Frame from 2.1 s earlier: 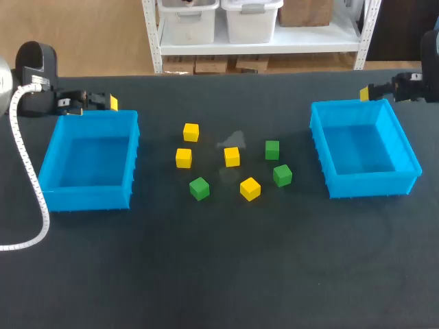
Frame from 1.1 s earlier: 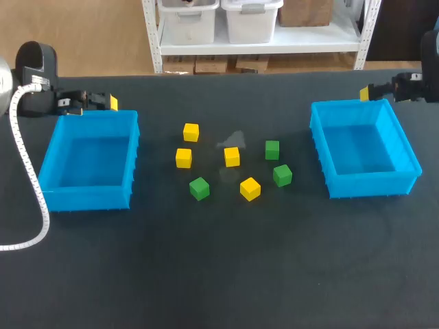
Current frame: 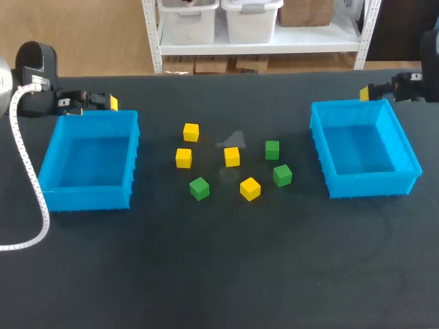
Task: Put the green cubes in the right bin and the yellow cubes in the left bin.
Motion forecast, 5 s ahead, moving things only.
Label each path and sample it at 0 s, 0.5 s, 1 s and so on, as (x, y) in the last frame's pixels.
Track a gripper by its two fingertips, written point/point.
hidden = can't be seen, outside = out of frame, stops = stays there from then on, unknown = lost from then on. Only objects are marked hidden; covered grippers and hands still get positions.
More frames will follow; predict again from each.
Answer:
green cube: (272, 150) (272, 150) (272, 150) (272, 150) (272, 150) (272, 150) hidden hidden hidden (357, 125) (354, 144)
robot's right gripper: (364, 97)/(396, 97) (342, 91)/(374, 79) (298, 104)/(327, 82) (272, 130)/(292, 102) (273, 151)/(284, 121) (270, 158)/(282, 130) (269, 162)/(282, 134) (276, 144)/(282, 134) (307, 100)/(318, 91) (348, 122)/(361, 117) (346, 130)/(369, 121)

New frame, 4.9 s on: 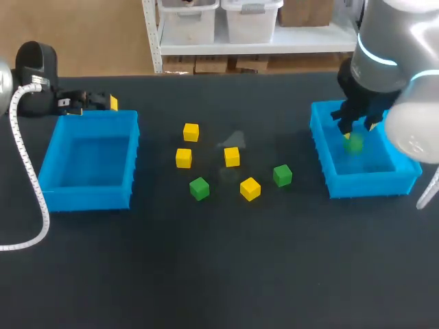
green cube: (283, 175) (283, 175) (283, 175) (283, 175) (289, 172) (316, 154) (343, 136) (349, 133) (332, 143) (327, 139) hidden
robot's right gripper: (349, 134)/(367, 128) (314, 120)/(352, 103) (282, 148)/(320, 131) (271, 177)/(306, 160) (278, 181)/(299, 171) (284, 151)/(297, 145) (333, 114)/(348, 109) (350, 136)/(367, 133) (318, 116)/(359, 101) (252, 136)/(289, 114) (204, 164)/(239, 144)

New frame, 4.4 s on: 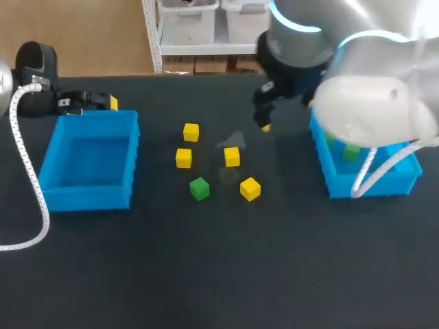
green cube: (200, 188) (200, 188) (200, 188) (200, 188) hidden hidden hidden (316, 103) (344, 118) (349, 132) (346, 145)
robot's right gripper: (267, 128)/(304, 106) (210, 158)/(245, 138) (194, 175)/(230, 157) (189, 194)/(224, 176) (189, 200)/(214, 187) (201, 184)/(213, 177) (239, 132)/(253, 126) (310, 109)/(326, 107) (345, 124)/(361, 125) (349, 127)/(364, 128) (336, 125)/(377, 127)

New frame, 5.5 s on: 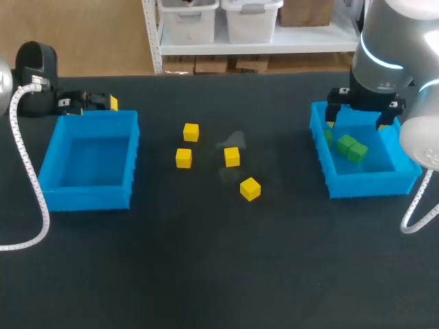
yellow cube: (191, 132) (191, 132) (191, 132) (191, 132) (191, 132) (191, 132) (191, 132) (191, 132) (189, 127) (174, 112) (146, 132)
robot's left gripper: (80, 111)/(113, 107) (81, 114)/(114, 114) (92, 97)/(120, 113) (129, 103)/(153, 120) (147, 115)/(180, 127) (167, 124)/(202, 131) (170, 130)/(204, 136) (174, 133)/(207, 141) (181, 135)/(193, 138) (163, 107)/(176, 110) (93, 112)/(108, 113)

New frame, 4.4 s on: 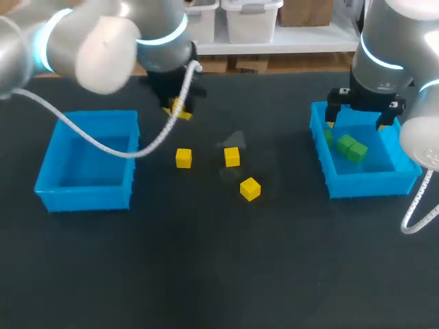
yellow cube: (179, 108) (152, 128) (125, 148) (103, 164) stops
robot's left gripper: (173, 114)/(185, 117) (105, 106)/(119, 107) (74, 140)/(102, 140) (105, 124)/(145, 129) (147, 135)/(186, 142) (164, 143)/(202, 147) (163, 155)/(200, 158) (165, 163)/(189, 165) (177, 157)/(177, 157) (154, 149)/(168, 151) (151, 148)/(187, 156)

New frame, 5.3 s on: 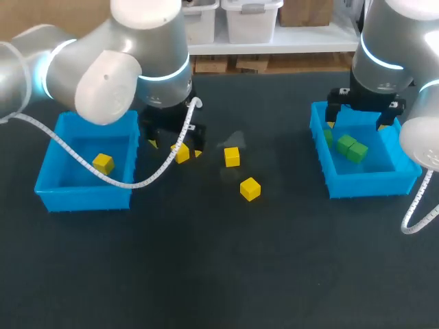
yellow cube: (103, 164) (103, 164) (103, 164) (103, 164) (103, 164) (103, 164) (103, 164) (103, 164) (104, 174) stops
yellow cube: (180, 153) (180, 153) (180, 153) (180, 153) (172, 145) (150, 125) (128, 105) (103, 136) (91, 141) stops
robot's left gripper: (158, 145)/(194, 154) (164, 140)/(196, 153) (155, 146)/(184, 164) (157, 144)/(187, 162) (168, 146)/(192, 160) (170, 143)/(181, 148) (132, 103)/(145, 106) (85, 122)/(102, 125) (113, 108)/(149, 120) (175, 125)/(200, 147) (200, 125)/(216, 152)

